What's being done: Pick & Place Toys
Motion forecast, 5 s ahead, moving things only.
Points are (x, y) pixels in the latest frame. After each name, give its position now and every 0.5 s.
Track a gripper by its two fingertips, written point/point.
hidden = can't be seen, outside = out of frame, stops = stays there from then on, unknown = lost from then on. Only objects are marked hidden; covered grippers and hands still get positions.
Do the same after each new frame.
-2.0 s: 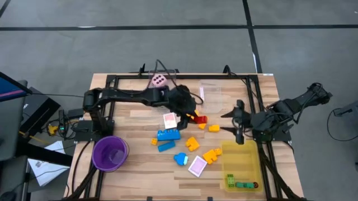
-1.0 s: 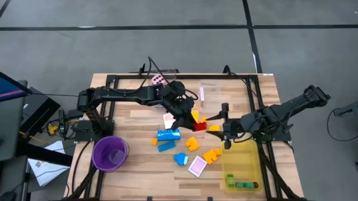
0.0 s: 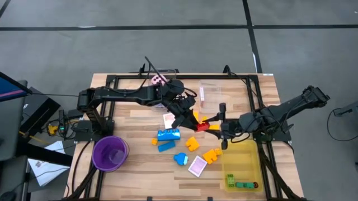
robot's left gripper: (199, 126)/(197, 130) (199, 125)/(198, 129) (201, 116)/(198, 123) (201, 115)/(199, 122) stops
robot's right gripper: (203, 130)/(202, 123) (203, 130)/(202, 126) (206, 132)/(206, 127) (229, 141)/(231, 138) (243, 153)/(246, 151) (244, 165)/(247, 164) (248, 170)/(251, 169) (252, 174)/(254, 171) (253, 176)/(253, 172) (255, 178)/(255, 175) (255, 179)/(255, 174)

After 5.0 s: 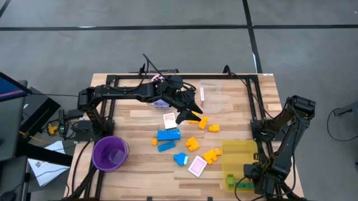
robot's left gripper: (202, 114)/(201, 121) (202, 114)/(201, 121) (202, 114)/(201, 121) (202, 114)/(201, 121) (203, 118)/(201, 125) (204, 118)/(202, 125) (198, 123)/(199, 130) (176, 132)/(177, 139) (172, 131)/(174, 138) (173, 131)/(174, 137) (162, 136)/(164, 143)
robot's right gripper: (255, 179)/(255, 174) (255, 180)/(255, 172) (256, 179)/(256, 169) (240, 147)/(244, 140) (232, 124)/(237, 120) (231, 115)/(237, 112) (230, 112)/(236, 108) stops

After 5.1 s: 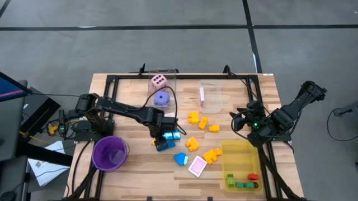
robot's left gripper: (159, 137)/(161, 144) (153, 140)/(154, 147) (159, 138)/(162, 142) (160, 135)/(165, 136) (157, 132)/(162, 132) (157, 133)/(162, 132) (159, 133)/(163, 133) (164, 131)/(167, 131) (166, 130)/(166, 130) (166, 131)/(168, 132) (162, 132)/(168, 132)

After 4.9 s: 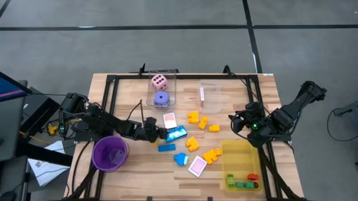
robot's left gripper: (163, 132)/(168, 132) (161, 132)/(168, 133) (166, 128)/(171, 132) (170, 129)/(175, 134) (173, 129)/(176, 134) (177, 136)/(178, 143) (172, 146)/(171, 155) (160, 137)/(161, 146) (165, 134)/(167, 142) (172, 129)/(174, 138) (170, 129)/(173, 141)

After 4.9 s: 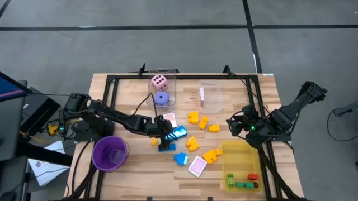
large blue studded block: (175, 133) (175, 133) (175, 133) (175, 133) (175, 133) (175, 133) (177, 133) (180, 128) (185, 124) (188, 120) (189, 119)
robot's left gripper: (170, 129)/(173, 140) (167, 128)/(171, 139) (164, 130)/(169, 140) (164, 130)/(169, 141) (165, 132)/(169, 143) (165, 132)/(169, 141) (167, 133)/(171, 141) (171, 128)/(175, 136) (177, 126)/(181, 133) (180, 118)/(183, 129) (181, 117)/(184, 127)
robot's right gripper: (226, 120)/(233, 117) (226, 120)/(233, 117) (226, 120)/(233, 116) (227, 120)/(233, 116) (227, 120)/(233, 116) (226, 120)/(233, 117) (226, 120)/(233, 116) (226, 120)/(233, 116) (224, 121)/(230, 118) (214, 119)/(218, 118) (204, 114)/(209, 112)

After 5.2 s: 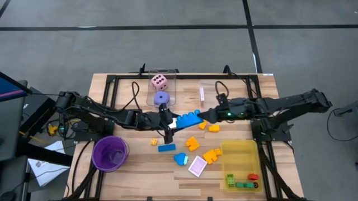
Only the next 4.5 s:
large blue studded block: (189, 119) (185, 120) (185, 121) (185, 122) (184, 123) (184, 121) (185, 121) (189, 123) (211, 136) (232, 149)
robot's left gripper: (181, 117)/(183, 128) (177, 117)/(180, 128) (177, 116)/(180, 126) (177, 118)/(180, 128) (177, 121)/(179, 131) (177, 119)/(180, 129) (177, 118)/(180, 129) (168, 119)/(172, 132) (168, 119)/(171, 131) (170, 115)/(175, 127)
robot's right gripper: (197, 115)/(202, 114) (189, 120)/(194, 118) (190, 121)/(195, 120) (192, 120)/(194, 119) (189, 119)/(194, 118) (190, 119)/(194, 118) (191, 119)/(193, 118) (193, 120)/(195, 120) (215, 134)/(218, 133) (235, 148)/(239, 147)

